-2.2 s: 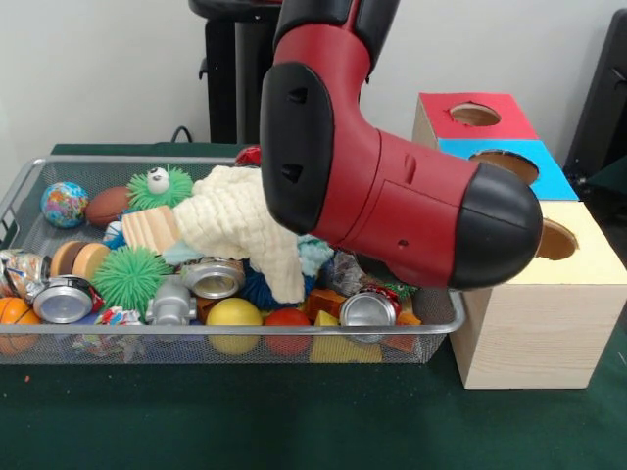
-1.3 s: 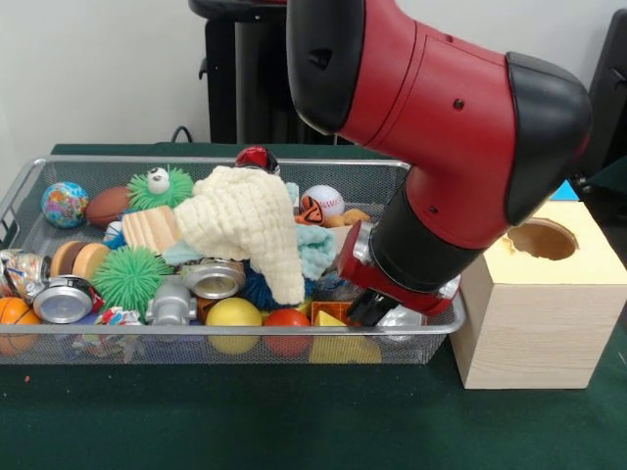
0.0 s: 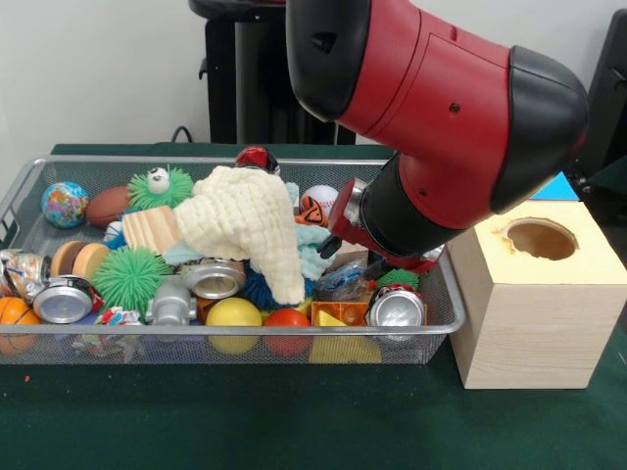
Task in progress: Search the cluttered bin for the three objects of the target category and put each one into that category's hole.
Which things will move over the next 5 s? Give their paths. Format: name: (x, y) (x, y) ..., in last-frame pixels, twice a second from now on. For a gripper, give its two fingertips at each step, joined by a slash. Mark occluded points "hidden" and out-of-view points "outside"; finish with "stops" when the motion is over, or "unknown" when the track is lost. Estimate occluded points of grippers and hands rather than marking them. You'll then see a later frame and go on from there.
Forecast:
gripper: (358, 274)/(326, 260) (370, 261)/(336, 247) (379, 265)/(345, 252) (370, 285)/(336, 272) (359, 288)/(325, 275) (350, 286)/(317, 273) (357, 286)/(323, 273) (375, 287)/(341, 275) (373, 273)/(338, 262) (355, 255)/(322, 243) (355, 251)/(321, 239)

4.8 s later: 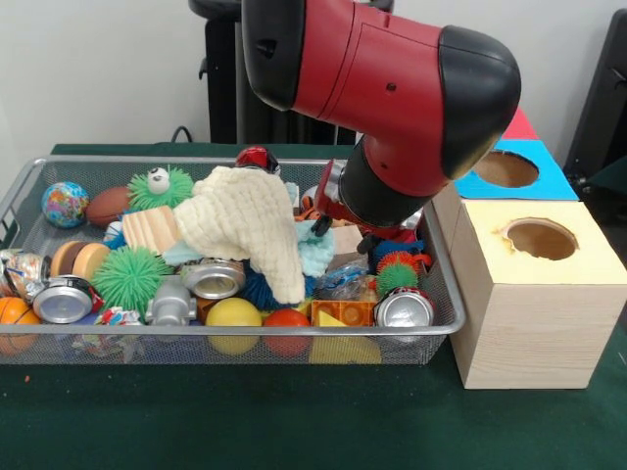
crushed red and silver can: (404, 312) (404, 312) (416, 312) stops
gripper: (352, 249)/(319, 238) (365, 270)/(330, 259) (373, 300)/(336, 291) (375, 290)/(339, 280) (375, 261)/(340, 251) (365, 257)/(331, 247) (366, 271)/(331, 262) (371, 296)/(334, 287) (370, 286)/(333, 276) (369, 269)/(334, 260) (368, 275)/(333, 265)

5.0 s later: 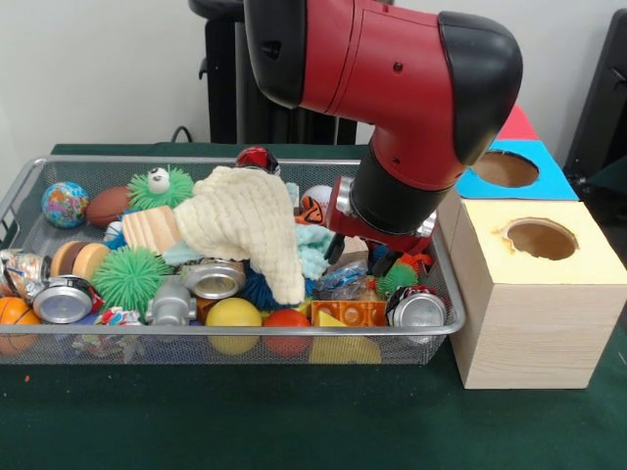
gripper: (368, 275)/(333, 265) (369, 276)/(335, 268) (366, 277)/(332, 268) (353, 274)/(320, 266) (352, 282)/(319, 274) (356, 309)/(322, 301) (343, 313)/(339, 312) (341, 313)/(341, 313) (344, 314)/(338, 313) (356, 315)/(321, 308) (354, 308)/(320, 301)

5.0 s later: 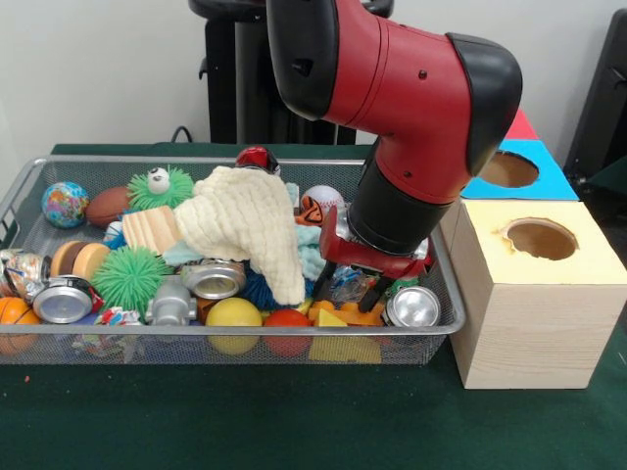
crushed clear plastic bottle: (346, 284) (343, 283) (339, 283) (335, 282) (336, 281) (343, 269) (349, 273) (348, 277) (350, 281) (350, 281) (351, 270)
gripper: (354, 310)/(320, 302) (351, 302)/(317, 294) (346, 303)/(312, 295) (336, 304)/(301, 295) (337, 302)/(303, 293) (349, 272)/(315, 263) (359, 252)/(325, 243) (370, 275)/(335, 266) (373, 310)/(338, 303) (373, 310)/(338, 303) (372, 298)/(337, 291)

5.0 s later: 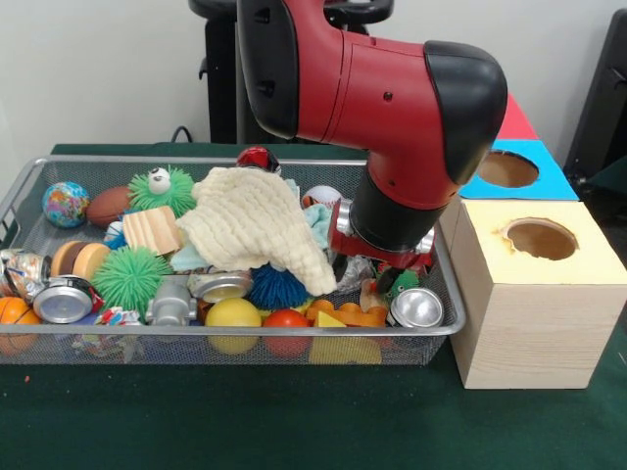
crushed clear plastic bottle: (352, 269) (351, 264) (348, 262) (346, 267) (338, 264) (332, 247) hidden hidden (321, 175) (334, 105) (352, 67)
gripper: (371, 291)/(337, 283) (368, 278)/(333, 270) (361, 277)/(327, 269) (355, 293)/(322, 286) (345, 294)/(313, 288) (331, 271)/(308, 265) (320, 253)/(298, 247) (313, 251)/(299, 247) (317, 207)/(303, 202) (331, 119)/(315, 112) (347, 97)/(330, 89)

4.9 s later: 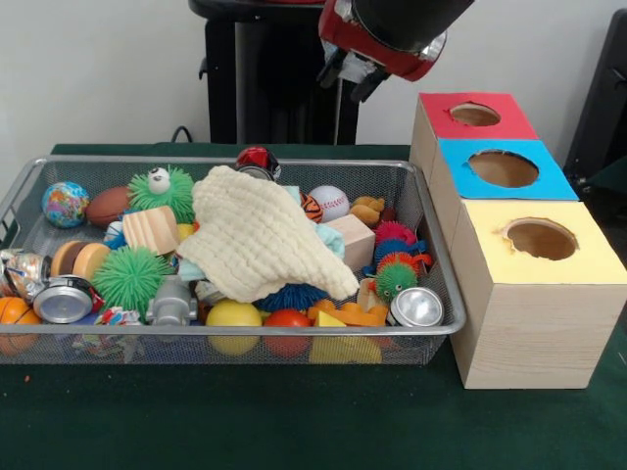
crushed clear plastic bottle: (350, 62) (361, 87) (362, 131) (376, 126) (399, 118) (437, 112) (503, 102) (563, 97) (581, 102) (582, 112) (579, 116)
gripper: (344, 96)/(326, 89) (359, 125)/(341, 118) (363, 174)/(344, 168) (371, 169)/(353, 164) (397, 159)/(380, 154) (439, 155)/(421, 150) (507, 146)/(488, 142) (572, 139)/(553, 137) (586, 145)/(567, 143) (588, 156)/(569, 154) (581, 159)/(562, 157)

